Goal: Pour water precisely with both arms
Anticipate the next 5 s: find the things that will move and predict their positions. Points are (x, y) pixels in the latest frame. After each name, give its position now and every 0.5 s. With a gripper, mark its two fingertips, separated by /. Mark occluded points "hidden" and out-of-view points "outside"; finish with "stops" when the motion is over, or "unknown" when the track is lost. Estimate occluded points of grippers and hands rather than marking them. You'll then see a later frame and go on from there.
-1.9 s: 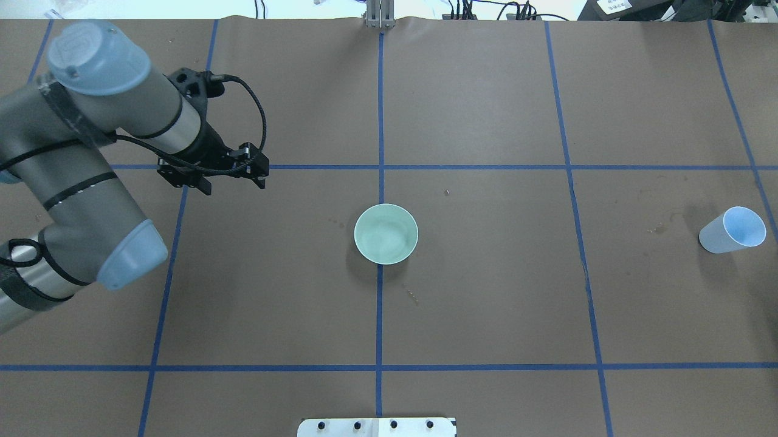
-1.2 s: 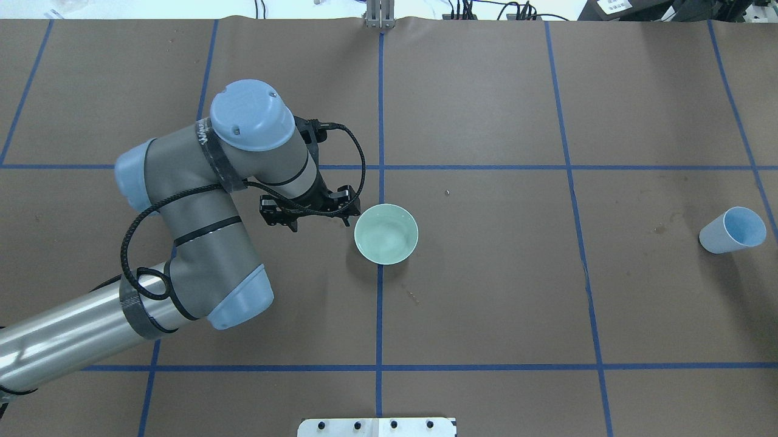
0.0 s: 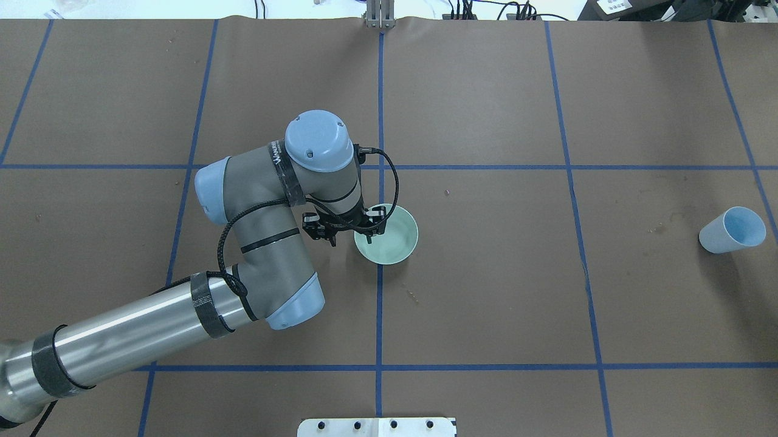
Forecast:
pale green bowl: (385, 234) (385, 236) (362, 203) (262, 182) (152, 210) (65, 244) stops
robot's left gripper: (337, 242)/(366, 240) (350, 243)/(359, 242) (350, 209)/(351, 208) (237, 184)/(238, 183) (98, 214)/(99, 214) (33, 242)/(34, 242) (24, 242)/(28, 242) outside/(22, 210) outside outside outside

